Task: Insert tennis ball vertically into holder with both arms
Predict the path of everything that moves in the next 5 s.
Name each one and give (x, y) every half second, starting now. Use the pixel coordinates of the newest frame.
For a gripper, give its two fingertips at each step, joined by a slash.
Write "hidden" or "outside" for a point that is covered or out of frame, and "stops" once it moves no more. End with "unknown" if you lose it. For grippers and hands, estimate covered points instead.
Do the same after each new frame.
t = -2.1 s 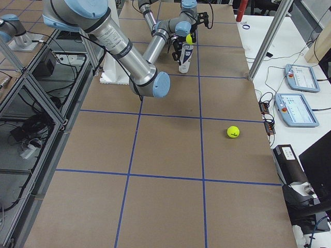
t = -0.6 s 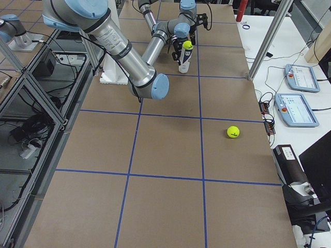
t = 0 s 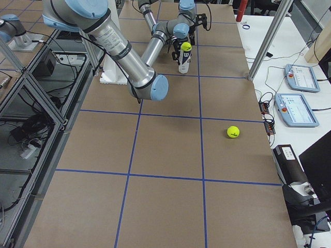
yellow tennis ball: (186, 48) (186, 47) (186, 47) (187, 47) (187, 47) (186, 50) (185, 59) (184, 67) (184, 69) (183, 69) hidden
robot's right gripper: (191, 34)/(193, 45) (191, 35)/(193, 46) (191, 35)/(193, 46) (191, 37)/(192, 45) (192, 41)/(192, 41) (190, 42)/(190, 42) (189, 45)/(189, 45) (188, 46)/(188, 46) (187, 40)/(188, 47) stops

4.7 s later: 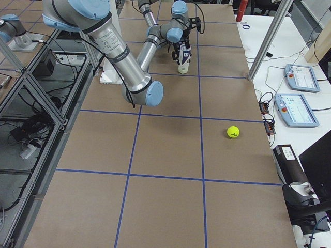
robot's right gripper: (187, 37)/(188, 48) (189, 39)/(191, 50) (202, 58)/(202, 70) (219, 87)/(221, 99) (231, 111)/(234, 123) (232, 120)/(236, 131) (230, 123)/(234, 134) (230, 127)/(234, 138) stops

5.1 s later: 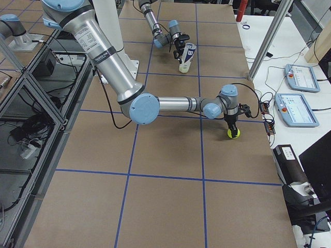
yellow tennis ball: (234, 133) (239, 110) (236, 83) (220, 53) (212, 44) (205, 42) (197, 40) (193, 41) (190, 42) (187, 52) (185, 63)
robot's right gripper: (230, 129)/(234, 138) (240, 117)/(244, 124) (233, 80)/(236, 87) (216, 49)/(219, 56) (210, 42)/(212, 49) (202, 39)/(204, 46) (194, 37)/(196, 44) (190, 38)/(192, 45) (187, 40)/(190, 47) (187, 39)/(189, 47) (186, 36)/(188, 46)

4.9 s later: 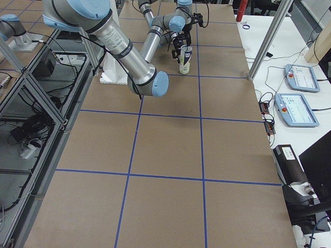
robot's left gripper: (189, 61)/(179, 63) (189, 61)/(179, 63) (187, 57)/(177, 59) (194, 44)/(184, 46) (209, 24)/(202, 28) (214, 11)/(210, 16) (210, 7)/(206, 13) outside/(203, 2) outside/(199, 0) outside outside
robot's right gripper: (186, 36)/(188, 46) (185, 36)/(188, 46) (185, 37)/(187, 47) (185, 43)/(187, 53) (196, 63)/(197, 73) (206, 91)/(208, 103) (213, 123)/(217, 137) (211, 148)/(216, 167) (199, 161)/(202, 180) (194, 164)/(196, 183) (190, 166)/(192, 186)

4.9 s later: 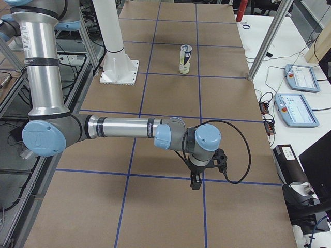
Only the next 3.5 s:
robot's right gripper: (191, 166)/(193, 185) (183, 165)/(183, 184) (183, 163)/(183, 183) (183, 165)/(183, 184) (184, 163)/(184, 182) (185, 161)/(186, 180) (187, 159)/(187, 178) (187, 158)/(188, 177)

